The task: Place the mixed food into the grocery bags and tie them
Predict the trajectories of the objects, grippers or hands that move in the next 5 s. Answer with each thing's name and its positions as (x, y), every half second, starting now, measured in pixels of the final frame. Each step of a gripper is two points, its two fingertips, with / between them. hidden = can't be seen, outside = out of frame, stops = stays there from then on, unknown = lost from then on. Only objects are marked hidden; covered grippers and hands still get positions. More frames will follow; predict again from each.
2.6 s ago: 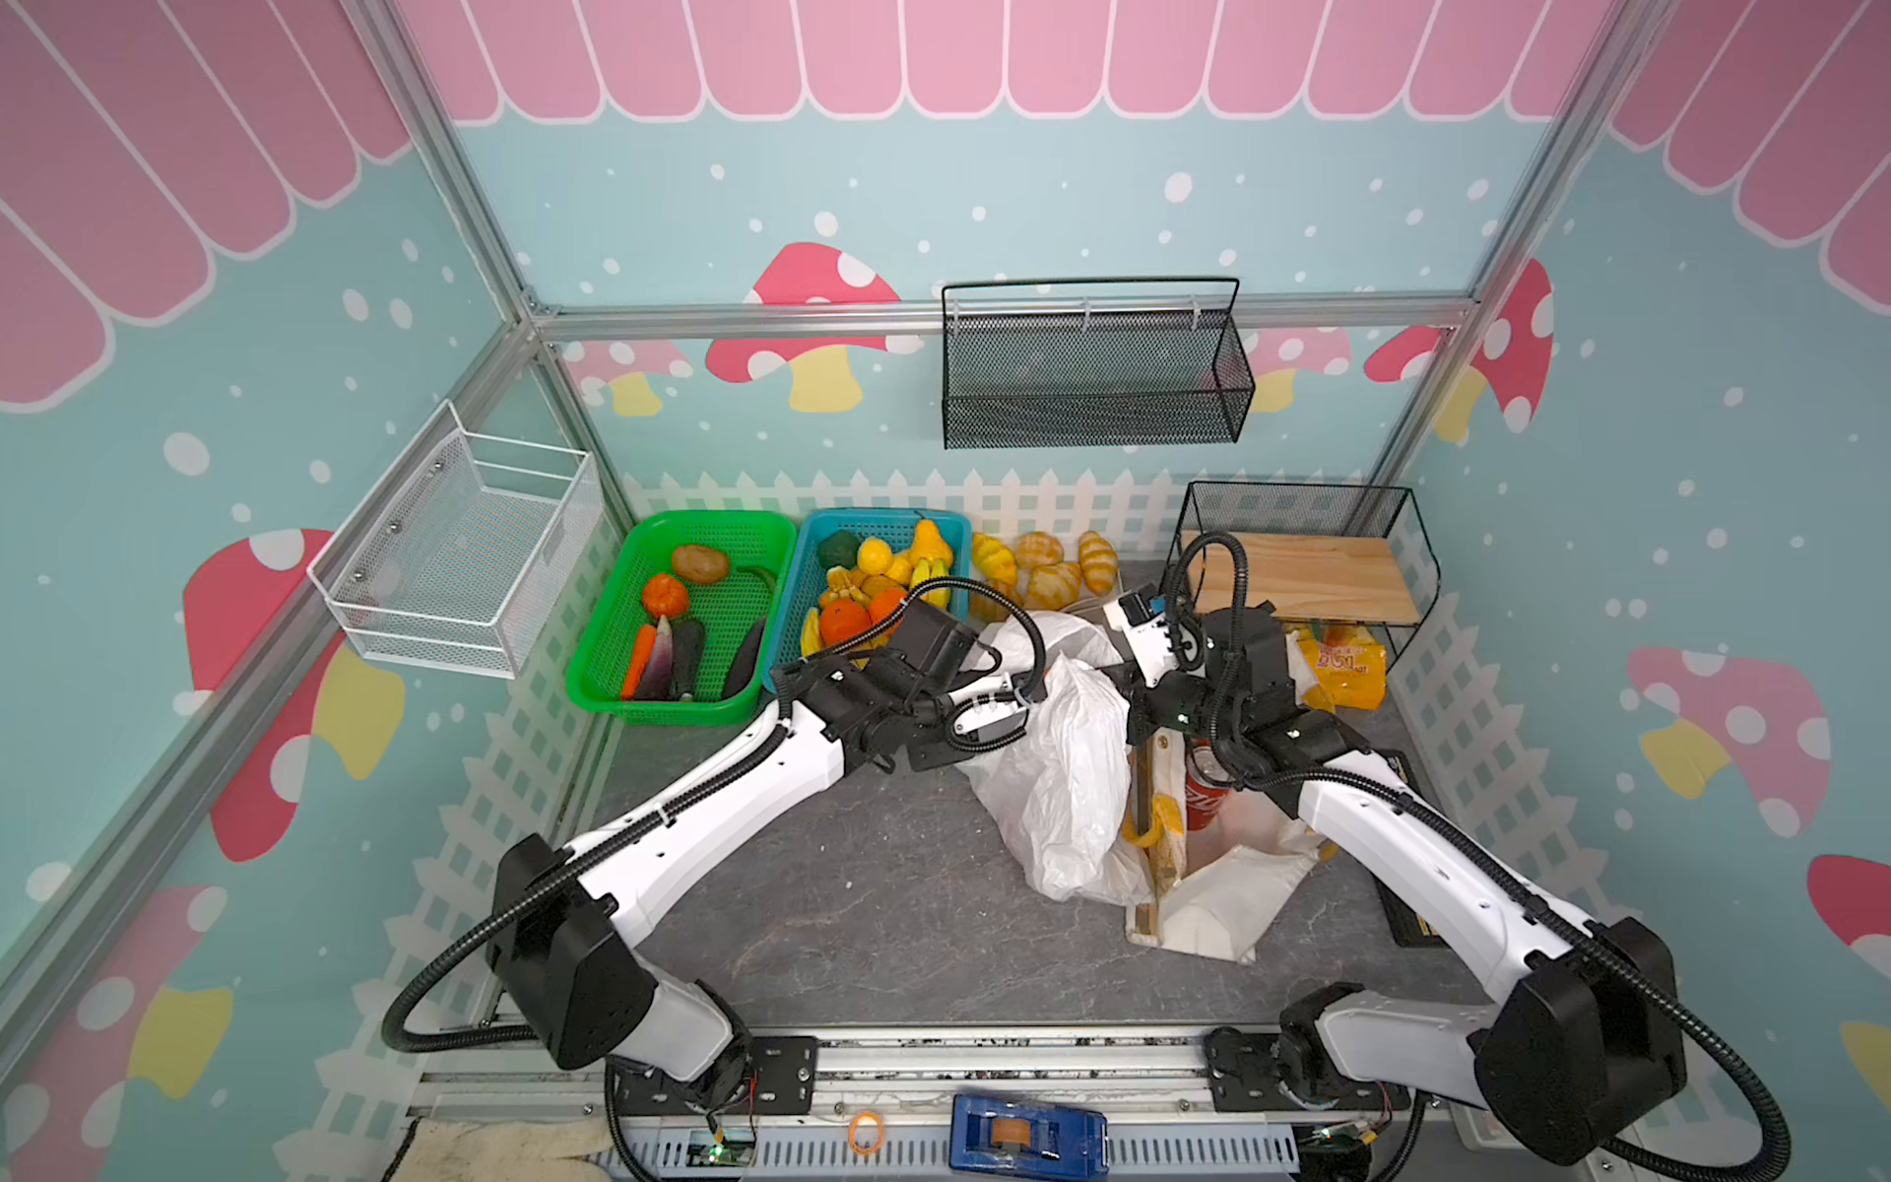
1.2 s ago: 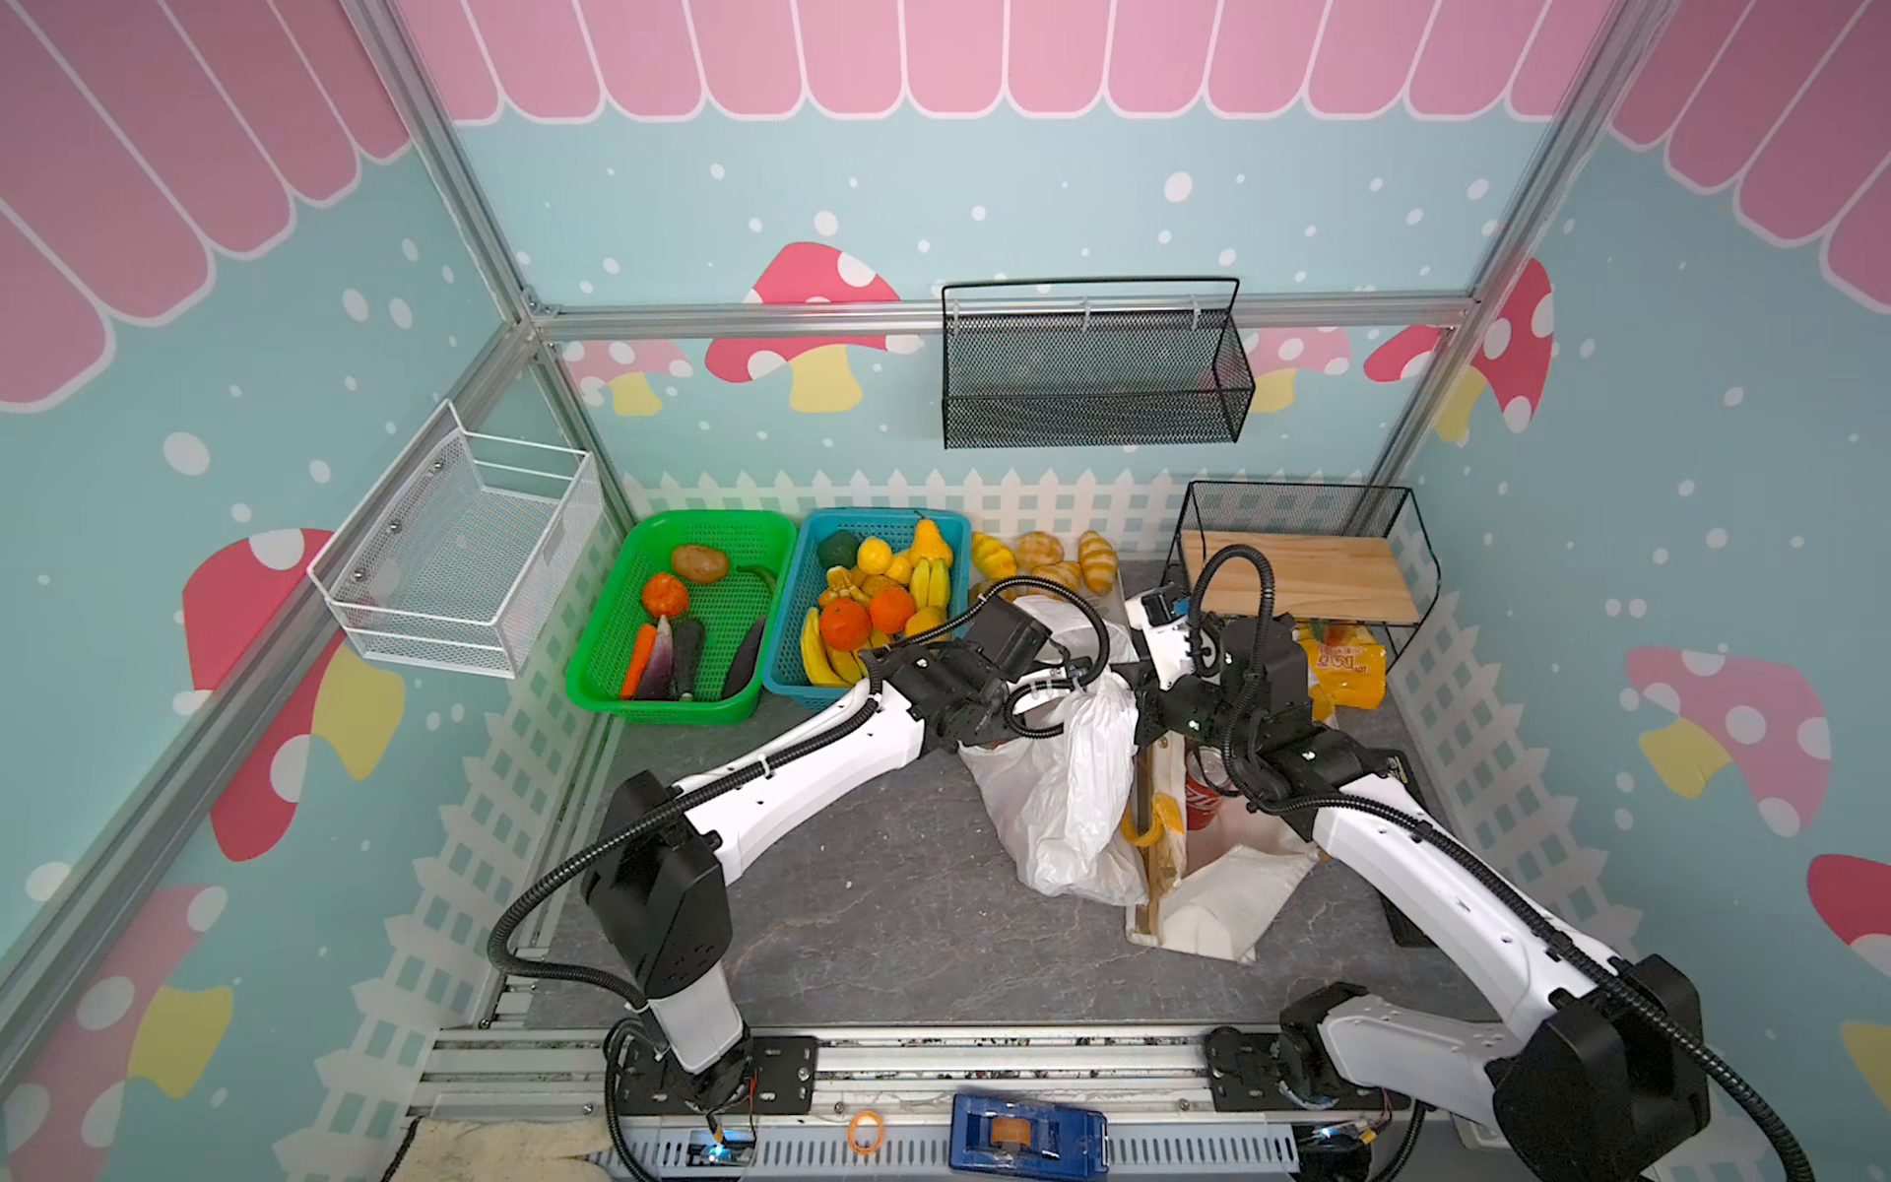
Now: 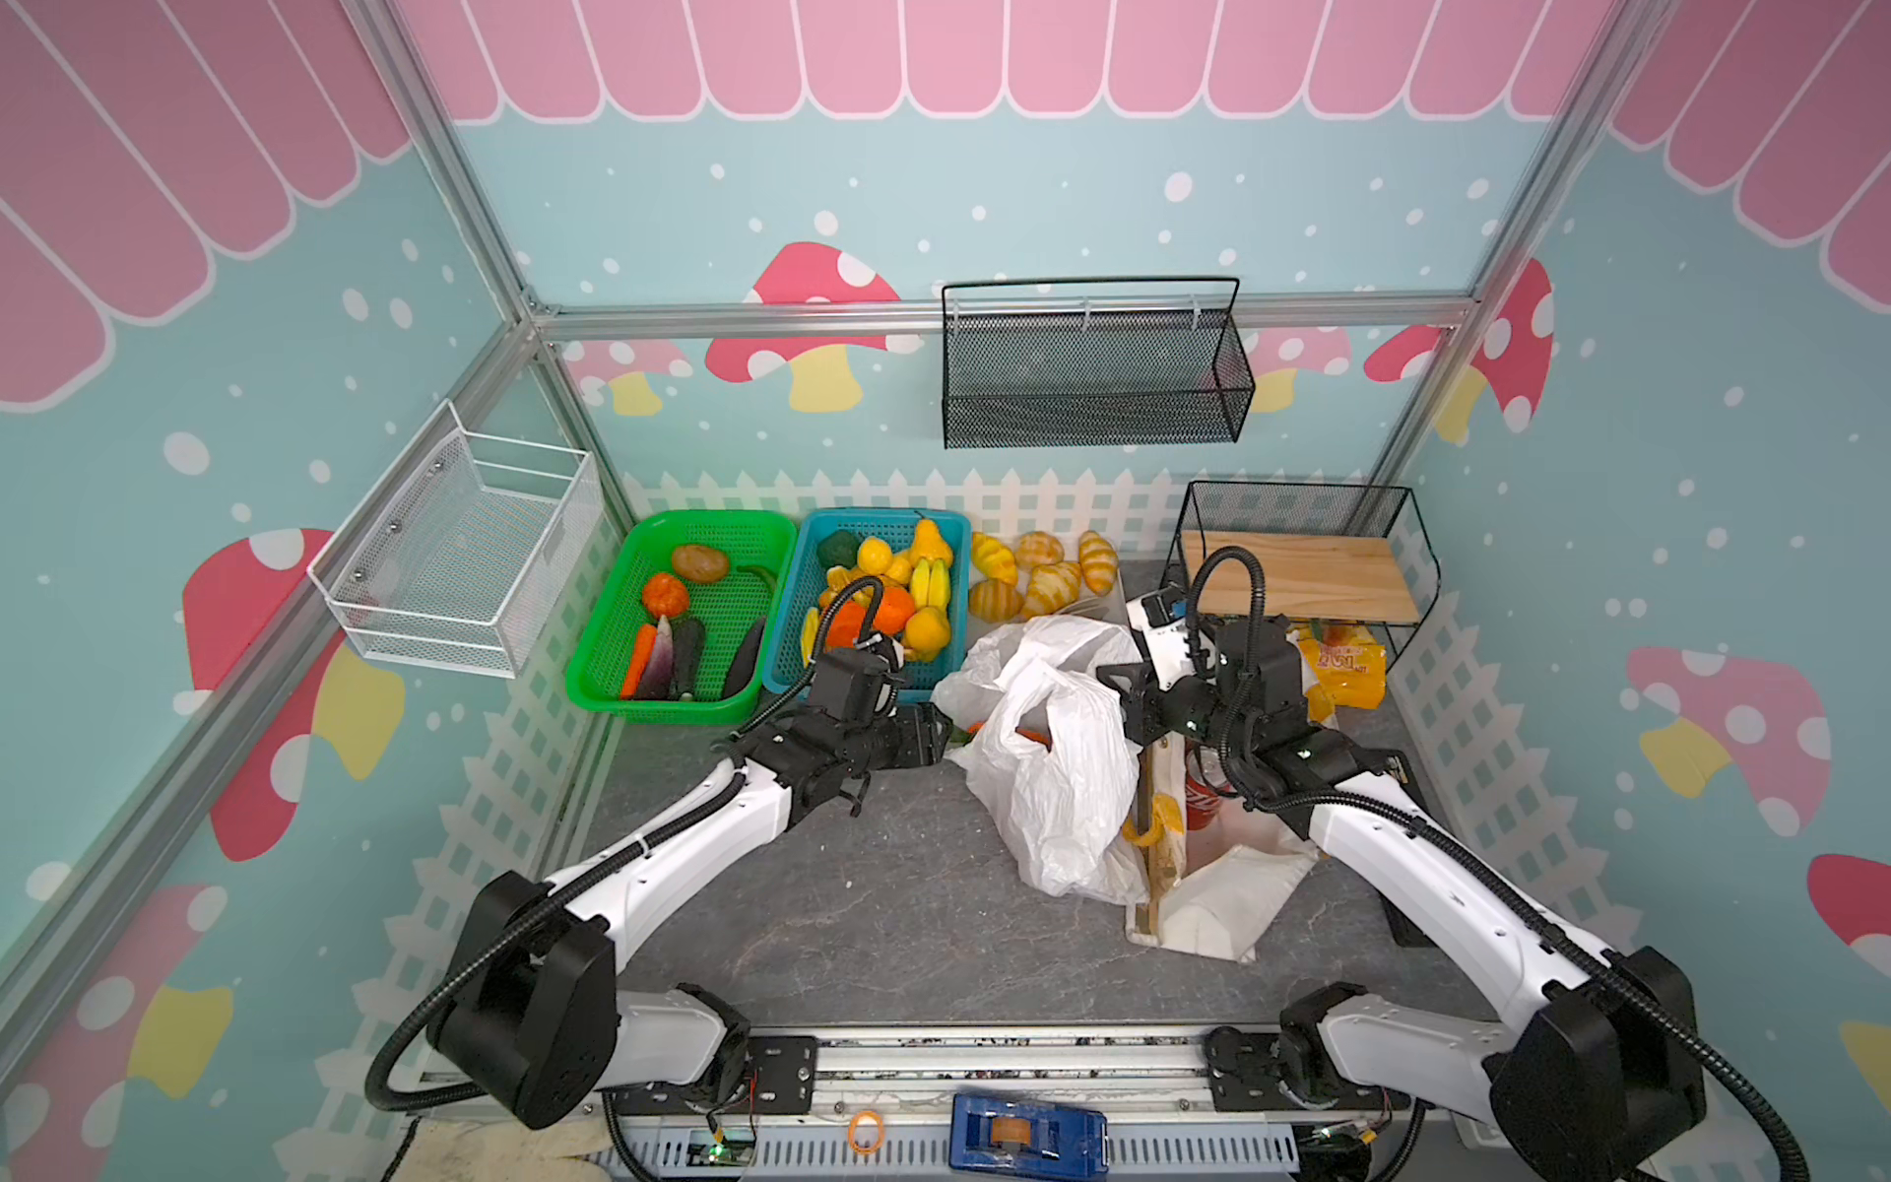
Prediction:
white plastic bag: (1046, 751) (1049, 730) (1031, 706) (1009, 698) (1002, 700) (995, 704) (989, 707) (985, 709) (980, 720) stops
robot's left gripper: (907, 729)/(951, 725) (954, 724)/(954, 724) (995, 772)/(995, 773) (1062, 809)/(1062, 809) (1046, 809)/(1046, 809) (1024, 785)/(1024, 785) (1013, 782)/(1013, 782) (1013, 782)/(1013, 782) (984, 778)/(1007, 787) (817, 683)/(884, 719) (859, 628)/(929, 710)
robot's right gripper: (1101, 670)/(1102, 670) (1105, 638)/(1106, 638) (1033, 607)/(1033, 606) (972, 591)/(973, 590) (953, 618)/(956, 614) (1028, 539)/(1085, 510) (1045, 652)/(1096, 584) (970, 697)/(1009, 624) (1022, 651)/(1022, 651) (1062, 621)/(1062, 620) (1057, 618)/(1058, 618)

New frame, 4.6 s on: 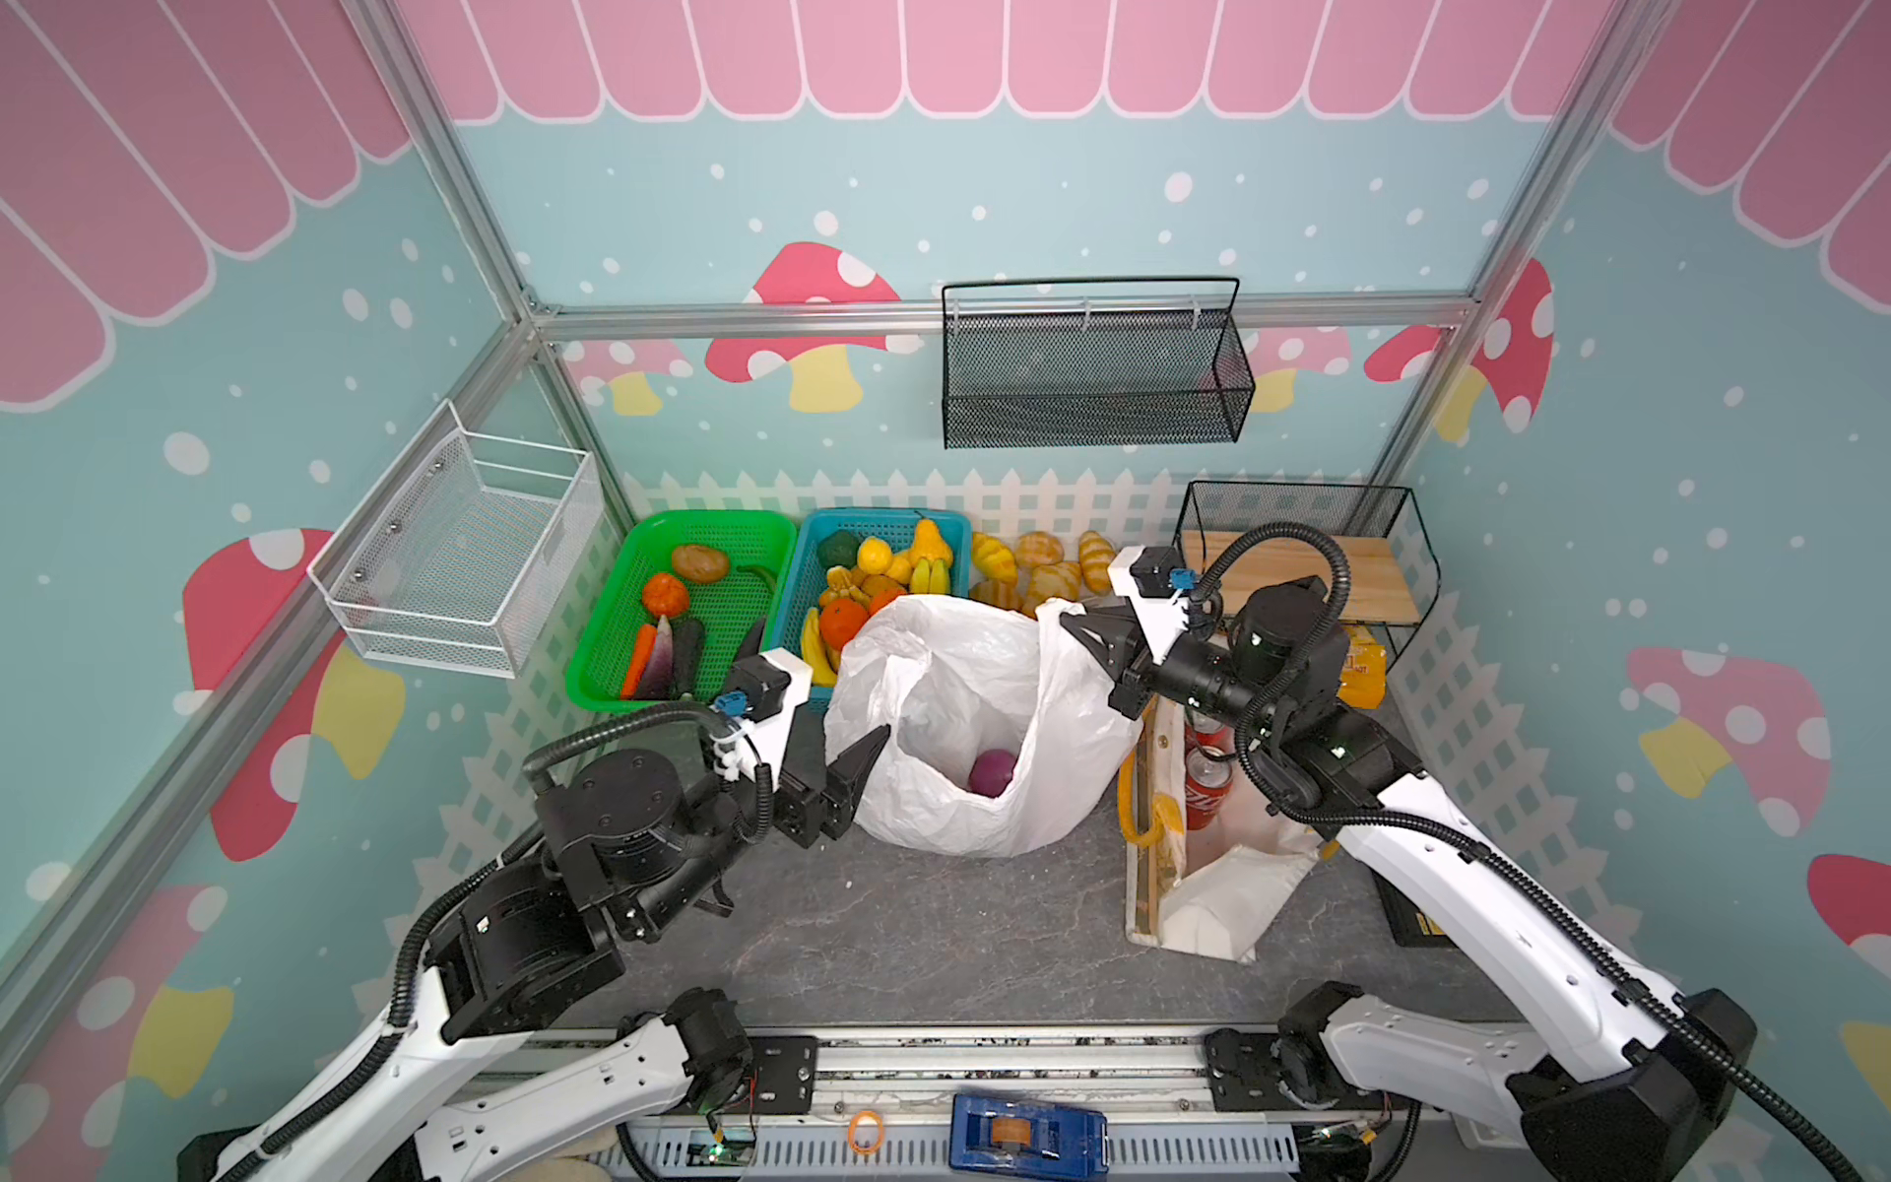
white plastic bag: (981, 730) (984, 730) (999, 719) (1021, 703) (1018, 703) stops
robot's left gripper: (816, 679)/(889, 729) (876, 611)/(938, 697) (942, 666)/(942, 667) (955, 621)/(955, 621) (950, 605)/(950, 605) (957, 612)/(958, 612) stops
robot's right gripper: (1062, 619)/(1063, 618) (1058, 618)/(1059, 618) (1074, 603)/(1074, 602) (1092, 530)/(1130, 514) (1004, 688)/(1046, 602) (961, 714)/(993, 629) (943, 678)/(948, 666) (928, 691)/(954, 647) (941, 694)/(972, 642) (914, 661)/(955, 628) (913, 638)/(963, 614)

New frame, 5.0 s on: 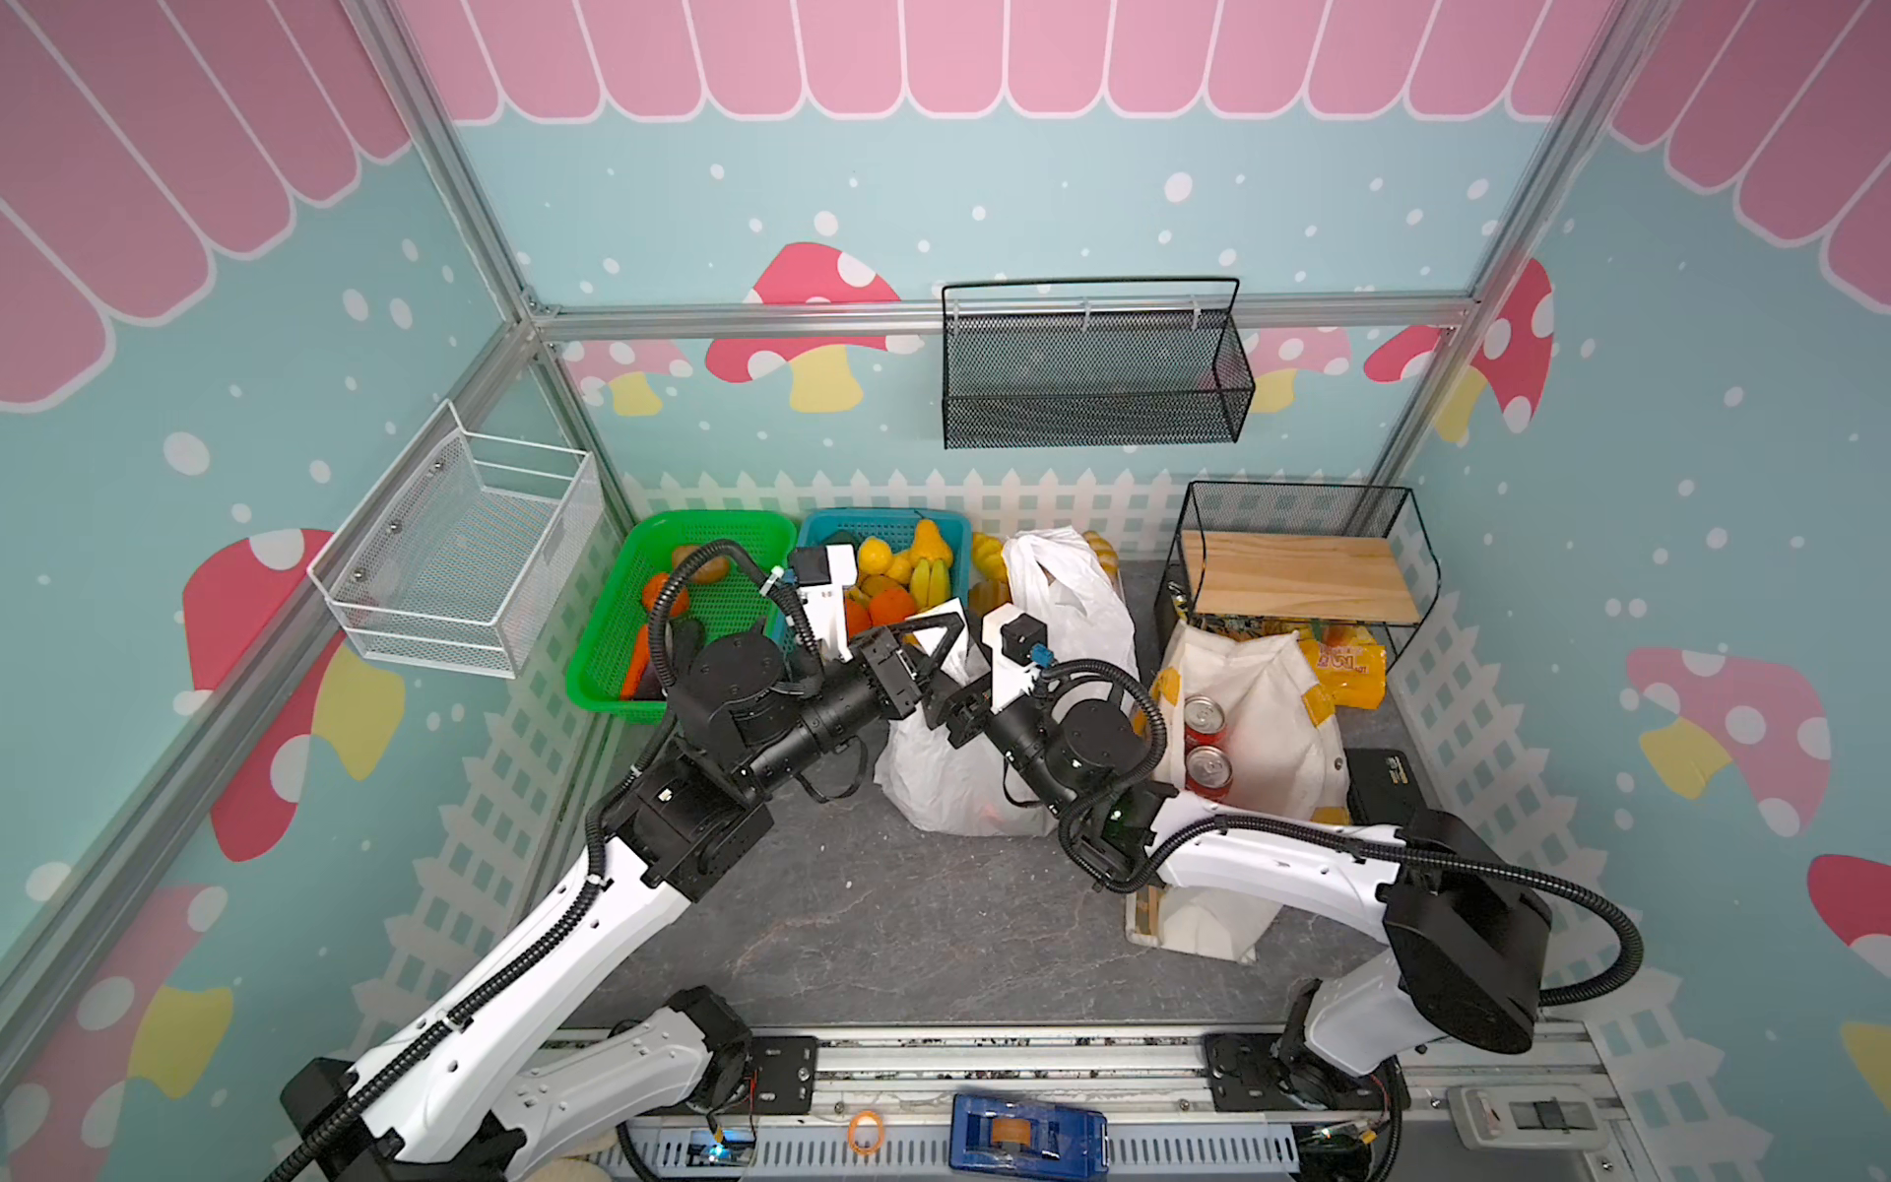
robot's left gripper: (961, 622)/(961, 622) (945, 619)/(945, 618) (946, 606)/(946, 606) (947, 607)/(947, 607) (931, 621)/(931, 621) (923, 611)/(923, 611) (923, 599)/(923, 599) (922, 602)/(922, 602) (902, 585)/(902, 585) (890, 568)/(890, 568) (889, 573)/(889, 573)
robot's right gripper: (913, 638)/(963, 614) (932, 671)/(964, 656) (911, 670)/(966, 636) (909, 627)/(953, 613) (925, 672)/(959, 661) (906, 698)/(954, 667) (889, 668)/(940, 630) (912, 614)/(955, 610) (899, 676)/(969, 651) (914, 689)/(978, 622) (1055, 618)/(1118, 567)

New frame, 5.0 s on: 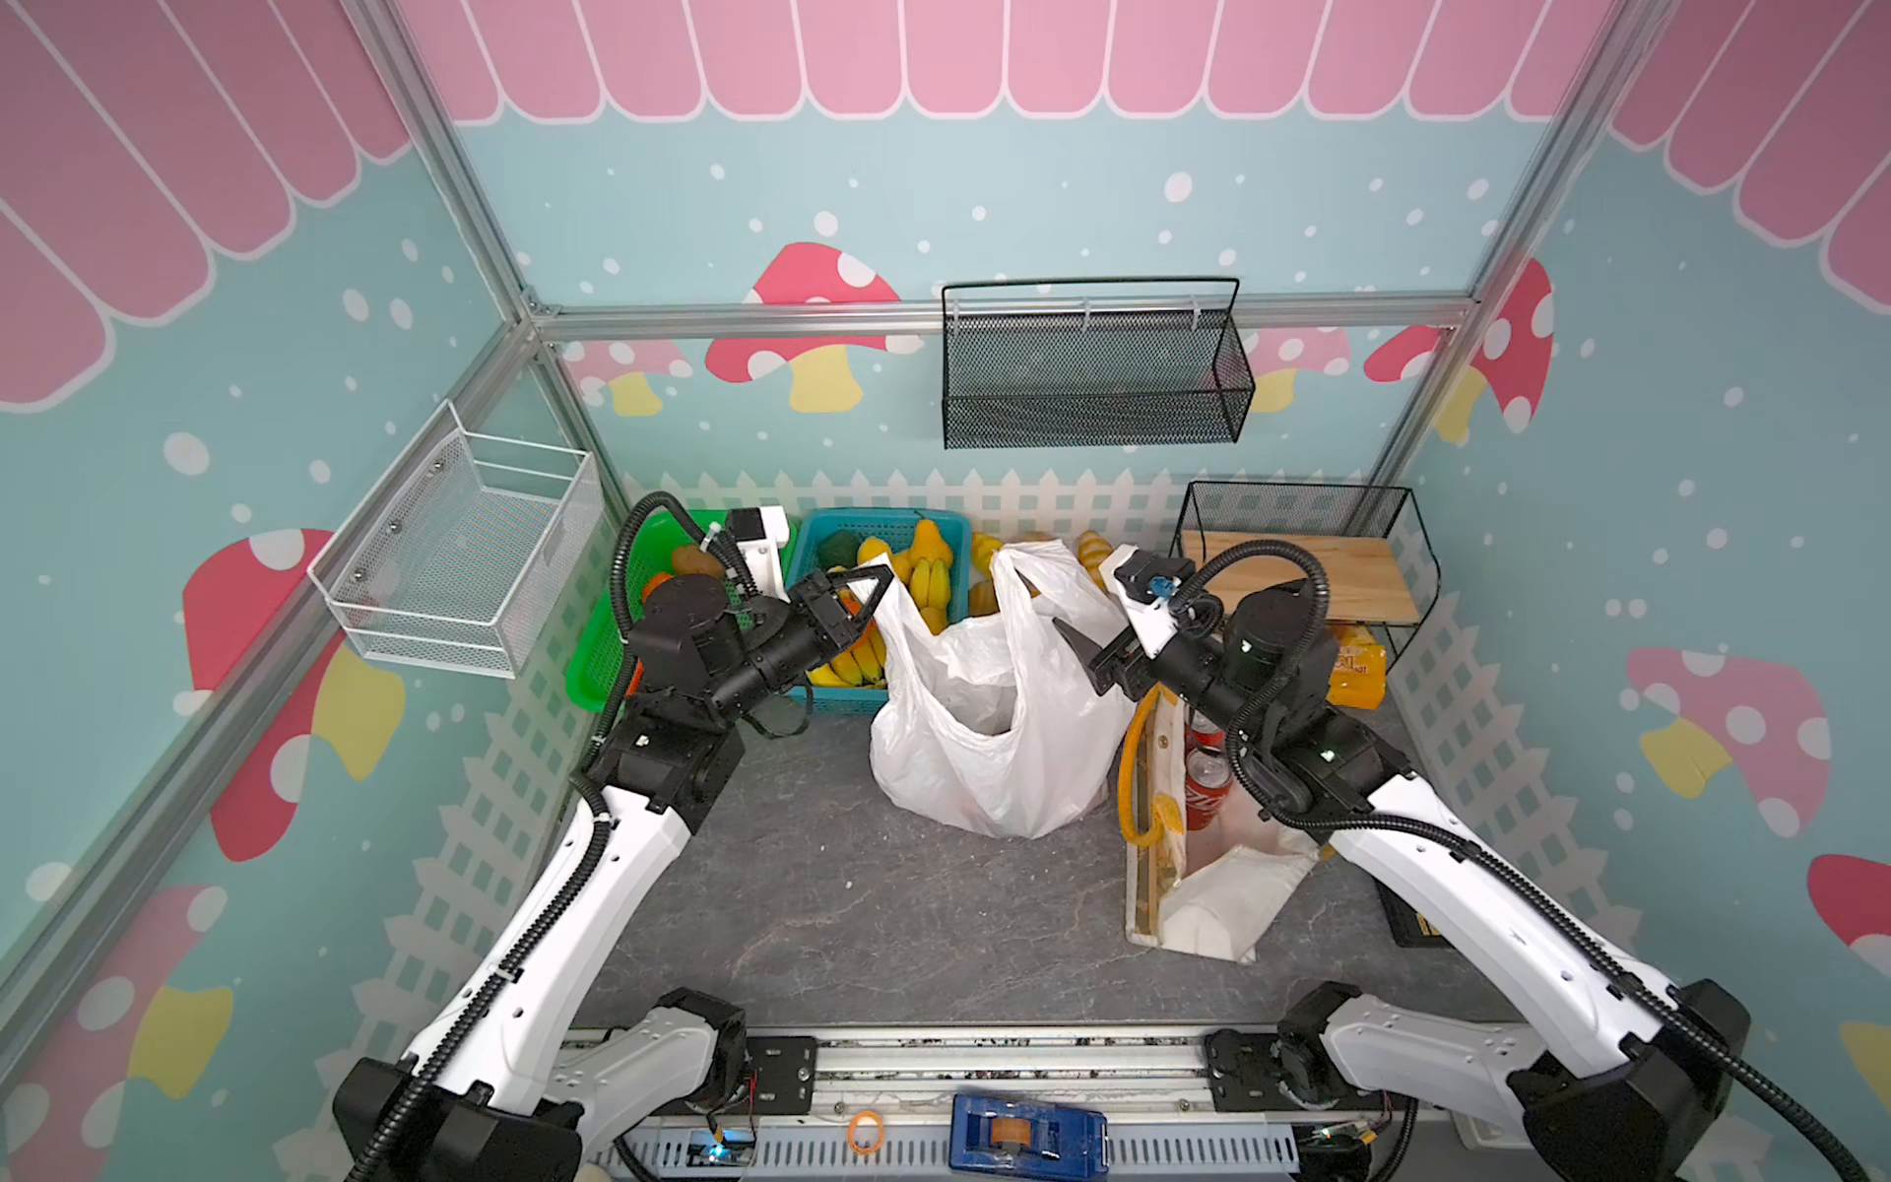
robot's left gripper: (889, 573)/(889, 573) (891, 579)/(891, 579) (872, 587)/(881, 582) (830, 553)/(877, 596) (1022, 580)/(1052, 654) (1057, 604)/(1067, 643) (1054, 635)/(1055, 636) (1052, 632)/(1052, 633) (1020, 620)/(1030, 639) (1048, 649)/(1048, 650) (1064, 640)/(1064, 640)
robot's right gripper: (1055, 618)/(1118, 567) (1020, 653)/(1050, 620) (1016, 645)/(1017, 644) (1042, 665)/(1042, 664) (1058, 677)/(1058, 677) (1059, 679)/(1059, 679) (1101, 683)/(1144, 622) (1025, 720)/(1038, 671) (1037, 711)/(1037, 711) (1039, 708)/(1047, 687) (1020, 686)/(1064, 634)

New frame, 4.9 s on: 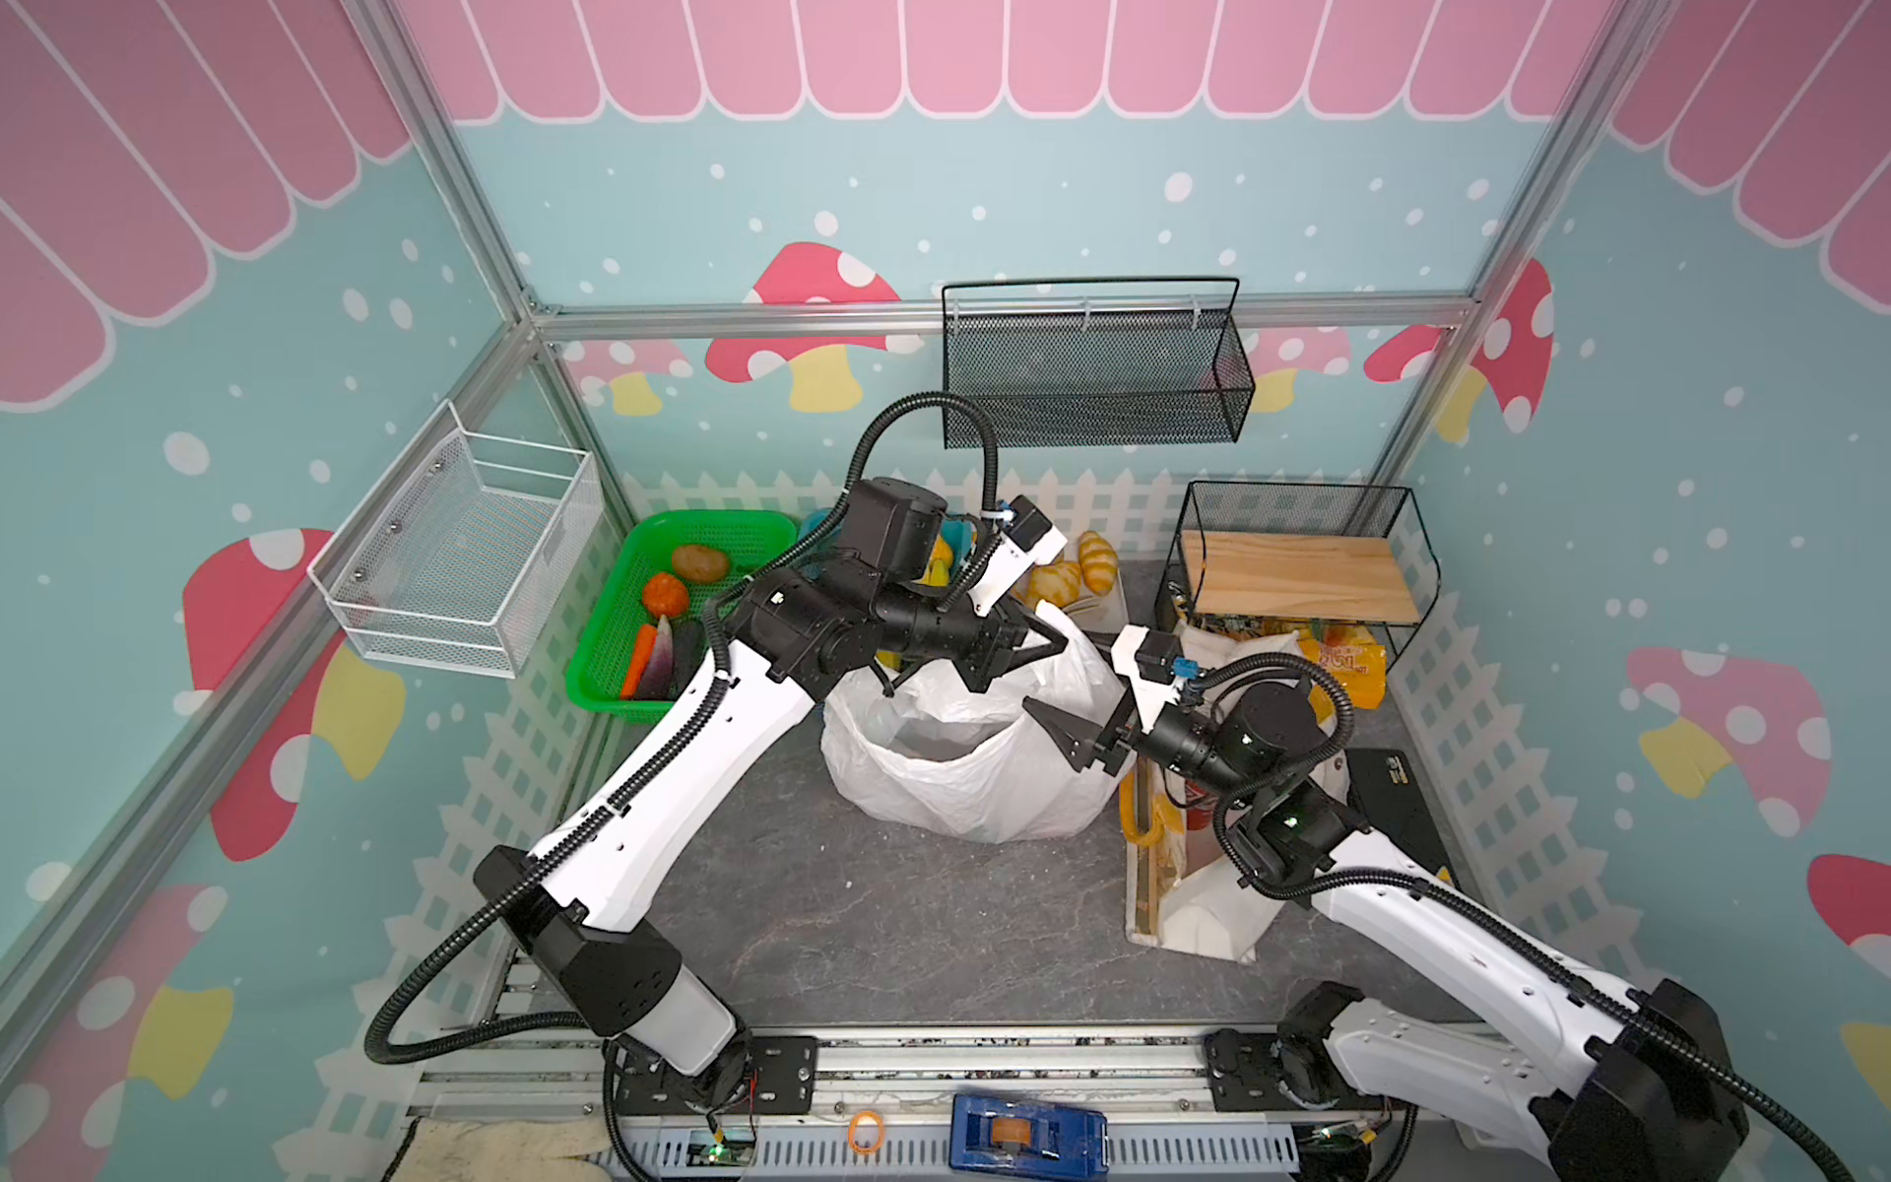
robot's left gripper: (1063, 645)/(1063, 645) (1053, 628)/(1054, 628) (1037, 622)/(1037, 622) (1040, 617)/(1040, 617) (1023, 615)/(1023, 615) (1019, 607)/(1019, 607) (1021, 604)/(1021, 604) (993, 595)/(1021, 610) (827, 601)/(882, 647) (890, 606)/(915, 640) (906, 597)/(923, 630)
robot's right gripper: (1027, 696)/(1066, 640) (1021, 622)/(1062, 608) (1029, 656)/(1065, 647) (1017, 613)/(1071, 599) (1024, 658)/(1058, 652) (995, 675)/(1056, 622) (1026, 668)/(1044, 626) (1048, 652)/(1048, 652) (1059, 644)/(1059, 643) stops

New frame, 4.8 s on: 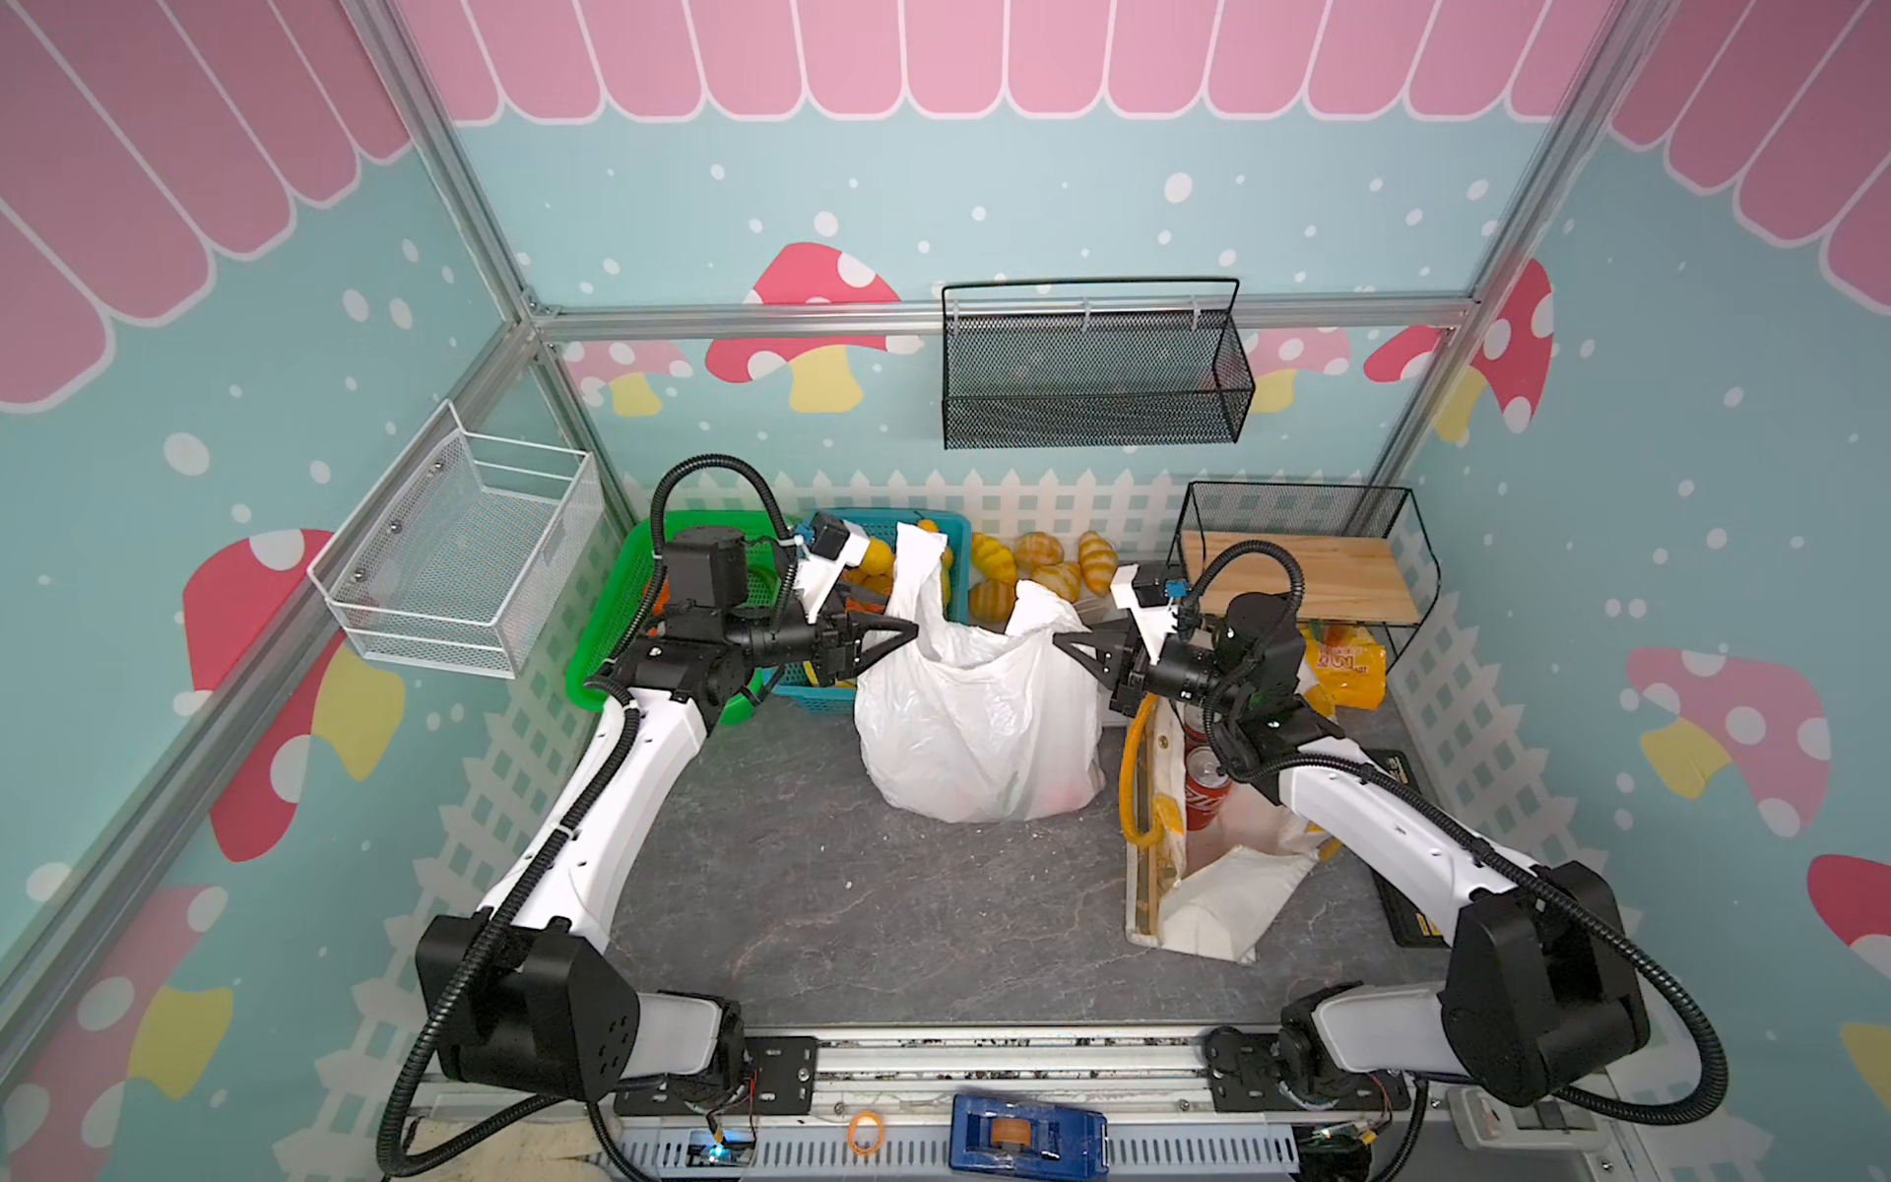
robot's left gripper: (903, 608)/(916, 630) (888, 591)/(909, 635) (921, 591)/(934, 622) (924, 579)/(938, 611) (924, 579)/(935, 610) (947, 614)/(947, 614) (1007, 668)/(1007, 668) (1008, 640)/(1008, 640) stops
robot's right gripper: (1059, 638)/(1059, 637) (1060, 637)/(1060, 636) (1060, 635)/(1060, 635) (1060, 637)/(1060, 636) (1060, 638)/(1060, 637) (1077, 609)/(1078, 609) (1074, 619)/(1074, 619) (1079, 624)/(1081, 622) (1068, 648)/(1084, 612) (1059, 653)/(1072, 607) (1054, 636)/(1065, 597)

